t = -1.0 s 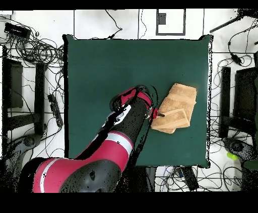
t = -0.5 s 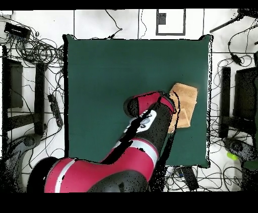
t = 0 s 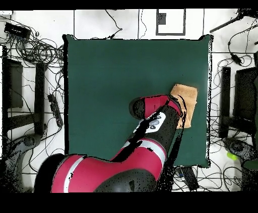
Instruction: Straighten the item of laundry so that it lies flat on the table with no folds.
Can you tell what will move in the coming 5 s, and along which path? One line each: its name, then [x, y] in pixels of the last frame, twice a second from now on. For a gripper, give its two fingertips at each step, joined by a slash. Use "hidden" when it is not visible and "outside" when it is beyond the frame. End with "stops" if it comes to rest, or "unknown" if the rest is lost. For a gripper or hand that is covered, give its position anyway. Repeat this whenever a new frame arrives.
gripper: [166, 114]/[173, 116] [165, 114]/[171, 116] [165, 114]/[171, 117] [164, 115]/[171, 117] [164, 115]/[170, 118] [164, 115]/[170, 118] [165, 117]/[166, 117] [165, 118]/[166, 118] stops

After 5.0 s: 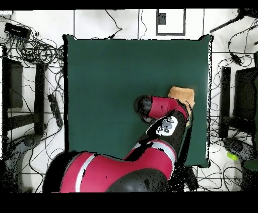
folded orange towel: [176, 112] [172, 113] [166, 113] [165, 113] [165, 113] [166, 114] [168, 114] [172, 117] stops
gripper: [164, 117]/[164, 117] [160, 118]/[160, 118] [154, 119]/[155, 119] [154, 119]/[154, 119] [154, 119]/[157, 120] [153, 118]/[159, 121] [157, 119]/[163, 123] [162, 122]/[168, 127] [160, 123]/[166, 128] [157, 126]/[163, 131] [153, 136]/[160, 139]

